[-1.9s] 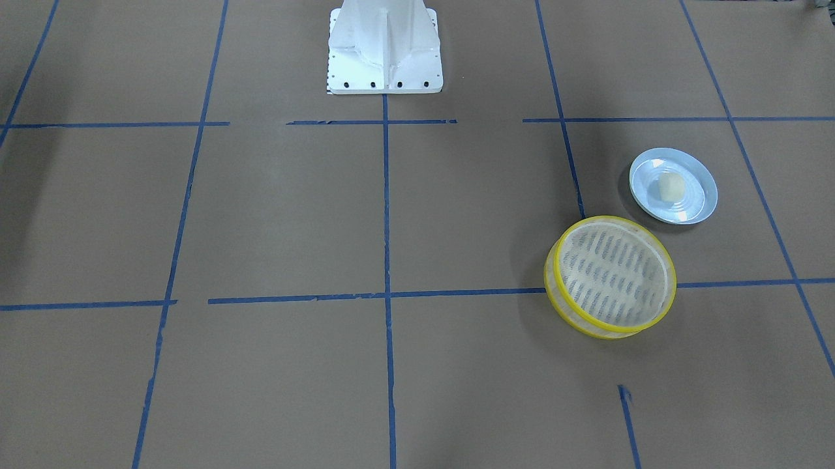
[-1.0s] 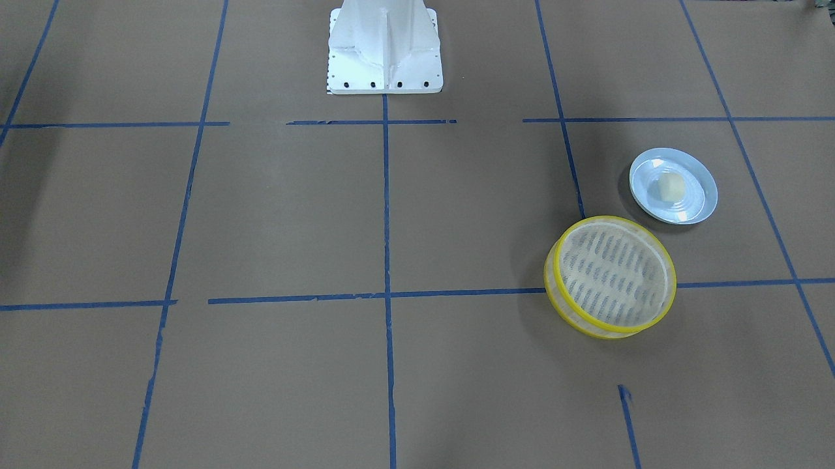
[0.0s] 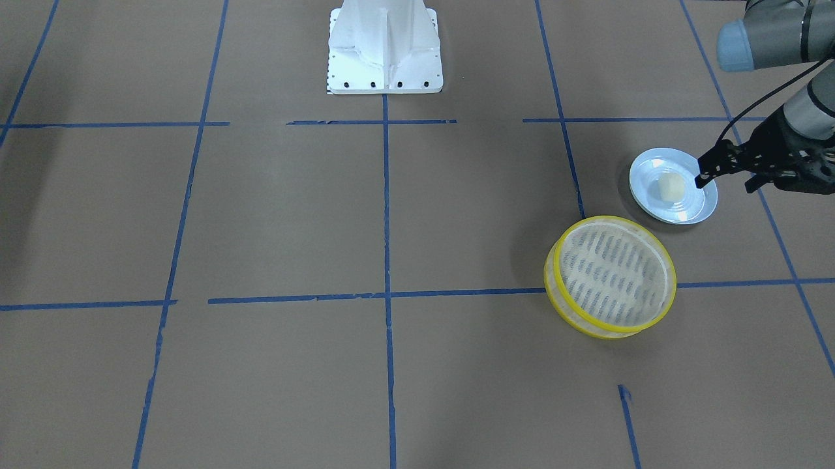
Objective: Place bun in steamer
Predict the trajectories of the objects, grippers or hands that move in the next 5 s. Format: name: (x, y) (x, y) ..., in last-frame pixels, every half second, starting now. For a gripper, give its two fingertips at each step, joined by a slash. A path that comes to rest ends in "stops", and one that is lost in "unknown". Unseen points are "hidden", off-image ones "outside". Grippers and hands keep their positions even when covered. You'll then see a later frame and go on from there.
white bun: (671, 188) (671, 188) (671, 188) (671, 188) (671, 188) (671, 188) (672, 188) (673, 186) (677, 182) (681, 182) (687, 195)
robot's left gripper: (748, 190)/(700, 186) (719, 181)/(676, 179) (705, 180)/(665, 178) (702, 182)/(661, 180) (699, 183)/(658, 181) (693, 183)/(659, 182) (682, 185)/(665, 184) (678, 184)/(668, 184) (677, 181)/(666, 180) (695, 175)/(683, 174) (717, 183)/(704, 183)

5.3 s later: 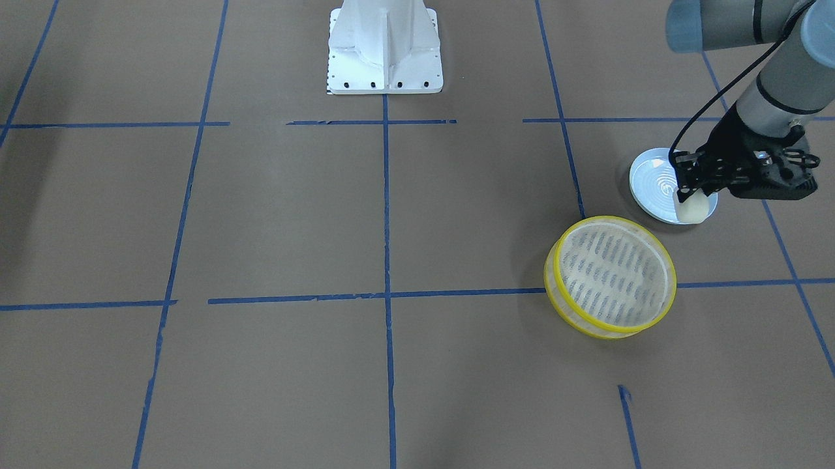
white bun: (691, 205) (645, 228) (614, 248) (603, 257) stops
robot's left gripper: (694, 198)/(680, 198) (632, 230)/(620, 229) (617, 253)/(605, 252) (609, 256)/(597, 255) (615, 257)/(587, 253) (642, 257)/(592, 249) (754, 241)/(692, 231) outside/(829, 199) outside outside outside

